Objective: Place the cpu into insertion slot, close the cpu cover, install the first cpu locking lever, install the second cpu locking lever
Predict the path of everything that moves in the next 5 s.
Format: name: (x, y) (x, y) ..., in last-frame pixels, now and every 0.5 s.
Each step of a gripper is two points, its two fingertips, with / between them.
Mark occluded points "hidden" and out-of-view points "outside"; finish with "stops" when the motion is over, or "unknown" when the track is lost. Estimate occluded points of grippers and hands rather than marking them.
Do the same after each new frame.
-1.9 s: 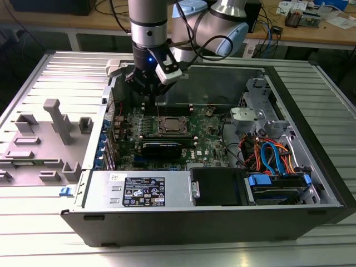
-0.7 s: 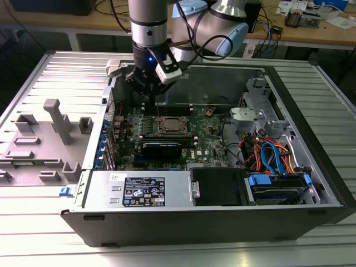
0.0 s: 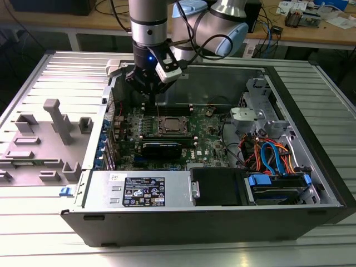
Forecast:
metal cpu locking lever: (158, 110) (159, 110) (164, 110) (169, 111) stops
gripper: (153, 104)/(152, 104) (155, 104)/(155, 104) (158, 104)/(157, 104) (158, 104)/(158, 104) (159, 104)/(158, 104) (159, 104)/(159, 104) (159, 104)/(159, 104) (159, 104)/(159, 104) (161, 105)/(161, 105) (165, 107)/(165, 107) (166, 106)/(165, 106)

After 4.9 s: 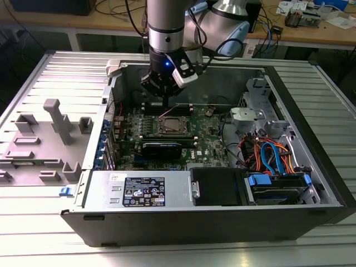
gripper: (165, 106)/(165, 106) (169, 108)/(168, 108) (169, 108)/(169, 108) (170, 109)/(170, 109) (171, 109)/(170, 109) (172, 109)/(172, 109) (174, 109)/(174, 109) (176, 111)/(175, 111) (177, 112)/(176, 112) (178, 114)/(177, 114) (178, 115)/(178, 115)

